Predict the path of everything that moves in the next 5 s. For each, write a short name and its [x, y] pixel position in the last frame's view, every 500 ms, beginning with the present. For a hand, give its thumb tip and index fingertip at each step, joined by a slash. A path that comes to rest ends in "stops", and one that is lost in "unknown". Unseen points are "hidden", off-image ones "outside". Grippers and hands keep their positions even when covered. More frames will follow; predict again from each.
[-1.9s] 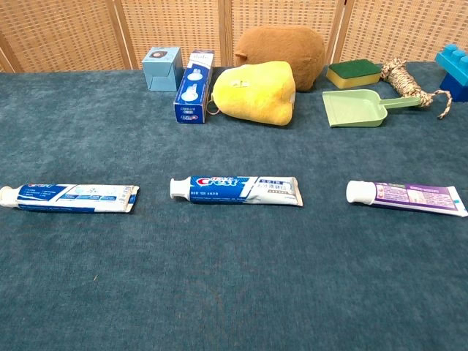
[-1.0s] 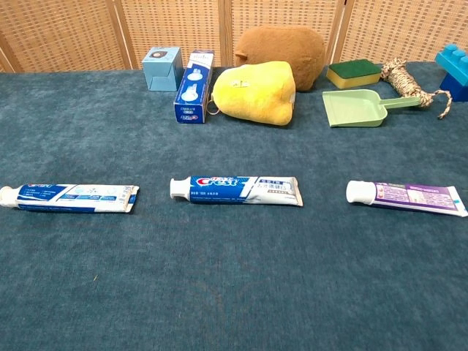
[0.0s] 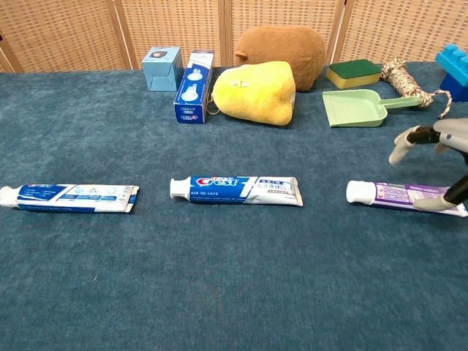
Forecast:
purple toothpaste tube with white flip cap: [405, 197] [405, 197] [402, 198] [393, 191] [393, 175] [404, 160] [407, 146] [389, 145] [367, 141] [355, 133] [356, 121]
left robot hand: outside outside outside outside outside outside [15, 111]/[47, 53] [108, 126]/[152, 75] [200, 134]/[242, 93] [244, 126]/[282, 96] [255, 118]/[288, 88]
right robot hand: [415, 204]/[393, 161] [422, 209]/[406, 175] [420, 212]/[410, 184] [406, 203]/[400, 178] [401, 183]/[399, 162] [412, 165]/[411, 147] [420, 149]/[418, 135] [406, 146]/[401, 133] [383, 141]/[380, 133] [371, 134]/[366, 140] [372, 119]/[360, 141]

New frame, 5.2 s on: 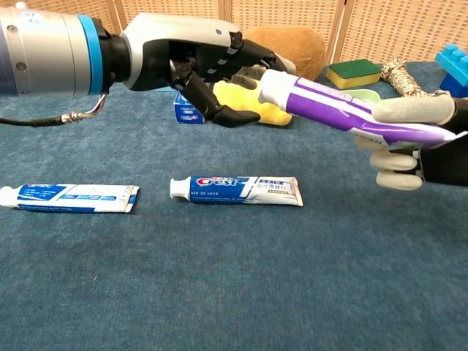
purple toothpaste tube with white flip cap: [357, 115] [355, 129] [352, 129] [354, 138] [356, 136] [360, 135] [360, 138] [362, 146] [364, 157] [362, 182] [354, 190]
left robot hand: [258, 117]/[288, 84] [259, 118]/[292, 93] [269, 108]/[306, 87] [260, 113]/[301, 97] [265, 115]/[304, 97] [269, 116]/[305, 94] [272, 109]/[303, 88] [272, 104]/[303, 86] [276, 91]/[308, 84] [276, 84]/[311, 96] [269, 82]/[308, 91]
right robot hand: [374, 112]/[358, 140] [373, 127]/[354, 156] [369, 130]/[349, 159] [369, 138]/[350, 168] [371, 136]/[350, 167] [375, 136]/[352, 167] [374, 140]/[350, 172] [375, 154]/[350, 183] [374, 171]/[349, 196] [368, 192]/[344, 211] [360, 199]/[341, 215]

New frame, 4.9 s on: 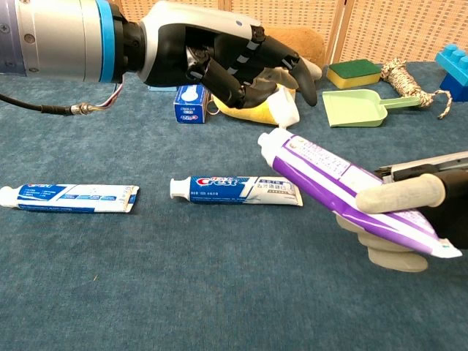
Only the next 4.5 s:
purple toothpaste tube with white flip cap: [352, 192] [361, 181] [399, 137] [429, 134] [448, 142] [448, 165] [458, 179] stops
left robot hand: [276, 87]/[313, 103] [242, 61]/[286, 42] [116, 32]/[160, 12] [12, 31]/[61, 8] outside outside outside outside outside outside
right robot hand: [358, 201]/[339, 217] [366, 189]/[349, 204] [401, 146]/[391, 158] [430, 140]/[427, 143] [460, 146]/[457, 138] [467, 139]/[463, 121] outside outside outside outside

